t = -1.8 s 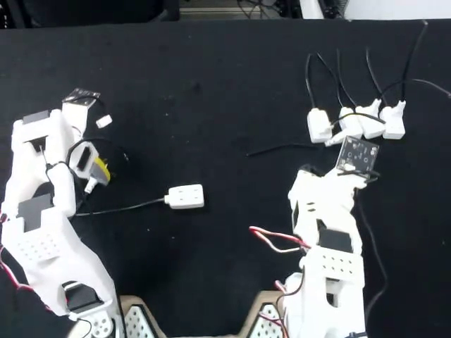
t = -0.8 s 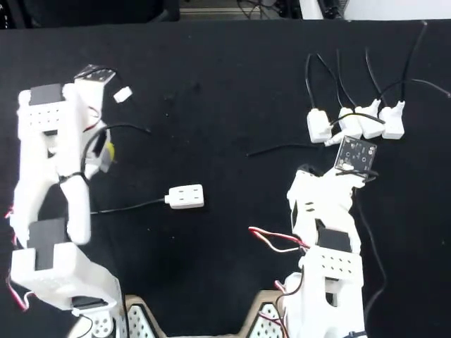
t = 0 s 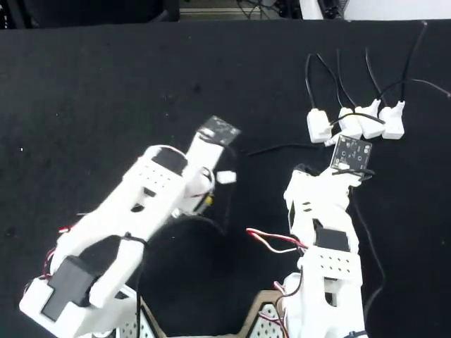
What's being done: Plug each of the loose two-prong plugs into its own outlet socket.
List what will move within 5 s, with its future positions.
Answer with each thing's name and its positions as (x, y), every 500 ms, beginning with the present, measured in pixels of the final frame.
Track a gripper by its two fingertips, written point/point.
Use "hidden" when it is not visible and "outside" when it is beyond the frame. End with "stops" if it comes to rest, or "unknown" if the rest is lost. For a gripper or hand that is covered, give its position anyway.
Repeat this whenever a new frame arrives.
white two-prong plug with black cord: (192, 208) (198, 218) (198, 218) (198, 218) (198, 218) (198, 218) (198, 218) (193, 224) (189, 232) (186, 238) (191, 239)
left gripper: (201, 211)/(189, 201) (195, 214)/(178, 206) (165, 201)/(149, 198) (143, 192)/(128, 193) stops
right gripper: (298, 167)/(311, 170) (286, 170)/(298, 171) (259, 176)/(271, 174) (225, 189)/(238, 185) (192, 207)/(209, 202) (189, 211)/(210, 211) (191, 215)/(211, 221) (188, 219)/(202, 228) (184, 226)/(197, 235) (182, 232)/(194, 241) (187, 233)/(198, 243)

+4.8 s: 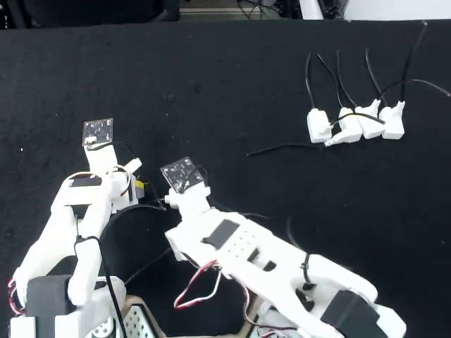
white two-prong plug with black cord: (185, 241) (197, 237) (216, 244) (216, 244) (216, 244) (216, 249) (216, 252) (250, 236) (281, 215) (271, 224) (274, 230)
left gripper: (142, 193)/(128, 195) (142, 193)/(128, 195) (134, 190)/(120, 194) stops
right gripper: (181, 234)/(193, 244) (193, 230)/(204, 242) (205, 232)/(227, 231) (210, 240)/(227, 230) (216, 248)/(228, 230) (217, 254)/(222, 238) (218, 258)/(218, 244) (250, 243)/(255, 230) (278, 222)/(289, 212) (271, 229)/(285, 219) (287, 233)/(306, 219)

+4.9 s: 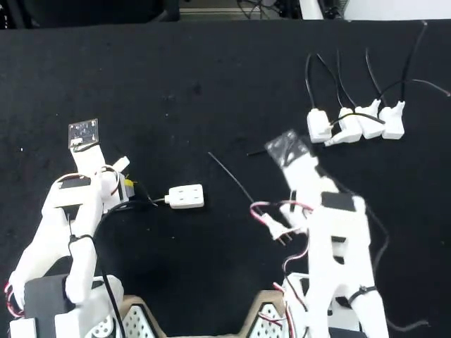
white two-prong plug with black cord: (276, 228) (268, 236) (249, 238) (230, 241) (230, 241) (223, 244) hidden hidden (264, 230) stops
left gripper: (133, 190)/(118, 194) (133, 190)/(118, 194) (133, 190)/(118, 194) (133, 190)/(118, 194) (124, 188)/(110, 192) (113, 187)/(99, 192) stops
right gripper: (288, 230)/(307, 217) (283, 248)/(301, 228) (247, 258)/(261, 233) (228, 255)/(238, 230) (228, 251)/(230, 232) (225, 252)/(219, 237) (224, 244)/(220, 230) (257, 242)/(261, 228) (262, 237)/(269, 224) stops

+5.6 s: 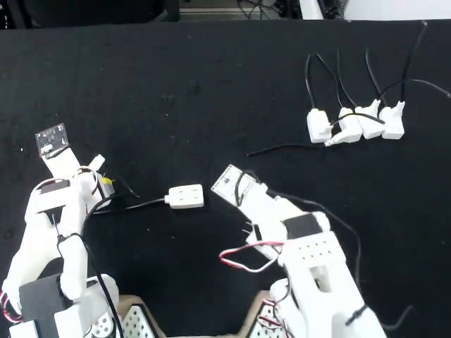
white two-prong plug with black cord: (262, 230) (260, 233) (258, 233) (260, 231) (258, 242) (258, 248) (259, 249) (259, 249) (259, 249) (259, 249) (264, 237)
right gripper: (259, 237)/(266, 224) (256, 240)/(264, 227) (255, 239)/(262, 226) (257, 238)/(265, 225) (257, 247)/(268, 229) (258, 250)/(271, 229) (252, 257)/(263, 233) (257, 252)/(266, 229) (264, 244)/(273, 223) (259, 256)/(261, 241) (262, 244)/(266, 230)

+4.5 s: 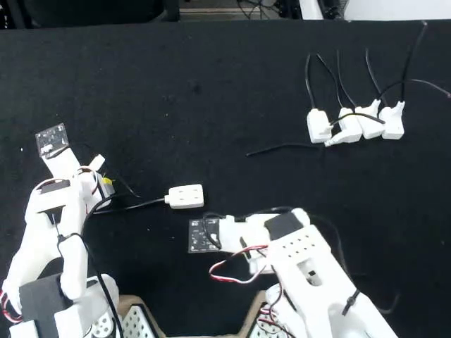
white two-prong plug with black cord: (259, 249) (264, 237) (259, 238) (253, 238) hidden hidden hidden hidden hidden hidden hidden
left gripper: (113, 187)/(99, 192) (113, 187)/(99, 192) (113, 187)/(99, 192) (113, 187)/(99, 192) (113, 187)/(99, 192) (113, 187)/(99, 192) (113, 187)/(99, 192) (113, 187)/(99, 192) (113, 187)/(99, 192) (112, 187)/(99, 192) (126, 182)/(105, 187)
right gripper: (259, 256)/(261, 241) (262, 244)/(266, 230) (257, 245)/(260, 231) (251, 246)/(255, 231) (251, 237)/(256, 223) (255, 222)/(262, 210) (258, 211)/(266, 199) (258, 211)/(266, 199) (258, 208)/(268, 196) (218, 212)/(227, 200) (194, 217)/(202, 204)

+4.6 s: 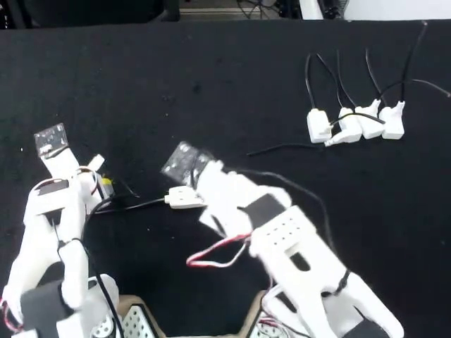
white two-prong plug with black cord: hidden hidden hidden hidden hidden (166, 217) (166, 213) (166, 213) (166, 213) (171, 206) (177, 200)
left gripper: (112, 187)/(99, 192) (129, 180)/(106, 185) (147, 174)/(113, 178) (159, 176)/(127, 176) (161, 177)/(128, 175) (159, 176)/(127, 174) (159, 174)/(127, 172) (159, 173)/(126, 172) (158, 173)/(126, 171) (160, 174)/(127, 172) (161, 177)/(128, 175)
right gripper: (209, 213)/(217, 201) (190, 218)/(198, 205) (171, 223)/(180, 210) (167, 226)/(175, 213) (167, 225)/(175, 213) (163, 224)/(172, 211) (161, 220)/(170, 207) (161, 220)/(170, 207) (159, 219)/(170, 206) (165, 211)/(175, 200) (171, 204)/(183, 194)

